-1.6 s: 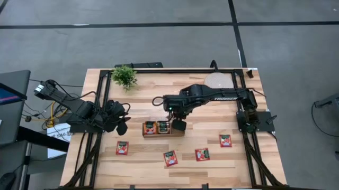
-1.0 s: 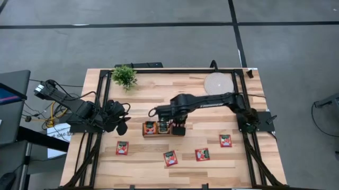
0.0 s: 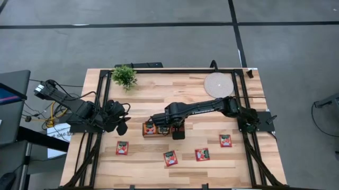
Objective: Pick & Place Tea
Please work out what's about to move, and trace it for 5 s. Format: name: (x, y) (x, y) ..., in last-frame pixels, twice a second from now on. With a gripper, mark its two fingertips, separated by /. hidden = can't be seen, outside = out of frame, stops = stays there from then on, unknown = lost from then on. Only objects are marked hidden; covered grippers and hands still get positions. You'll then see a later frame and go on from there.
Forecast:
red tea packet: (226, 140) (226, 140) (226, 140) (226, 140) (226, 140) (226, 140) (226, 140) (225, 140) (221, 136) (218, 133) hidden
robot's left gripper: (129, 114)/(131, 118) (129, 114)/(131, 118) (128, 118)/(130, 121) stops
robot's right gripper: (179, 123)/(179, 123) (178, 124)/(178, 123) (179, 123)/(179, 120) (198, 128)/(198, 125) (224, 137)/(224, 134) (227, 137)/(228, 133) (225, 137)/(226, 133) (224, 136)/(225, 134) (223, 134)/(223, 134) (215, 129)/(215, 129) (197, 127)/(197, 127)

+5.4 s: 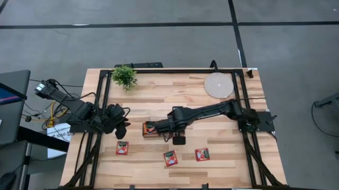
robot's right gripper: (178, 126)/(178, 126) (177, 122)/(177, 122) (177, 119)/(177, 119) (177, 121)/(177, 121) (177, 122)/(177, 122) (182, 124)/(182, 124) (182, 124)/(182, 124) (182, 125)/(182, 123) (180, 131)/(180, 128) (209, 157)/(209, 154) (208, 162)/(210, 159)

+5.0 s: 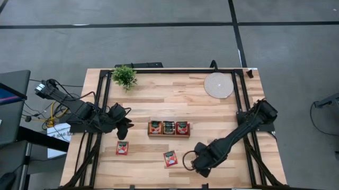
red tea packet: hidden (202, 155) hidden (202, 155) (202, 155) (205, 155) (208, 149) (208, 144) hidden (182, 126) (182, 126)
robot's left gripper: (132, 122)/(134, 125) (132, 123)/(133, 127) (134, 119)/(135, 124) (129, 115)/(130, 119) (124, 114)/(124, 118) stops
robot's right gripper: (208, 162)/(210, 159) (203, 155)/(205, 154) (209, 157)/(212, 155) (207, 154)/(210, 152) (206, 155)/(210, 153) (208, 154)/(209, 154) (213, 150)/(213, 149) (201, 134)/(201, 134) (184, 123)/(184, 123) stops

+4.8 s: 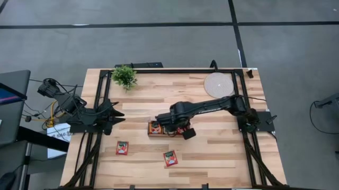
red tea packet: (171, 158) (171, 158) (171, 158) (171, 158) (171, 158) (171, 158) hidden (171, 158) (173, 159) (180, 157) (185, 156)
robot's right gripper: (183, 123)/(183, 123) (183, 125)/(183, 125) (183, 125)/(183, 125) (184, 126)/(183, 124) (183, 131)/(182, 127) (174, 161)/(172, 157) (167, 159)/(168, 155) (166, 161)/(167, 157) (168, 160)/(169, 156) (179, 157)/(180, 153) (180, 152)/(182, 148)

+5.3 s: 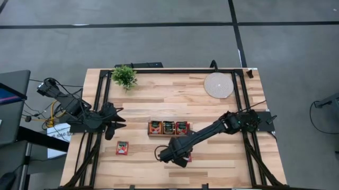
red tea packet: (185, 156) (185, 156) (190, 159) (194, 162) hidden hidden (195, 163) stops
robot's right gripper: (188, 150)/(189, 146) (189, 151)/(191, 148) (195, 156)/(196, 153) (197, 156)/(199, 152) (200, 156)/(200, 152) (196, 157)/(196, 153) (195, 157)/(195, 152) (195, 159)/(195, 154) (196, 160)/(195, 156) (196, 159)/(196, 156) (197, 157)/(197, 157)

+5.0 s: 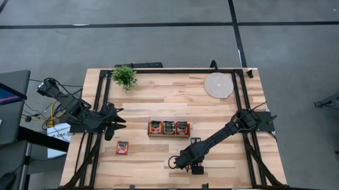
red tea packet: (195, 162) hidden hidden hidden hidden hidden hidden hidden (182, 127) stops
robot's right gripper: (197, 157)/(197, 157) (196, 149)/(196, 149) (186, 126)/(186, 126) (186, 123)/(186, 123) (187, 125)/(187, 125) (186, 126)/(186, 126) (185, 126)/(185, 126) (185, 128)/(184, 124) (181, 124)/(181, 122) (182, 121)/(182, 120) (183, 123)/(183, 123)

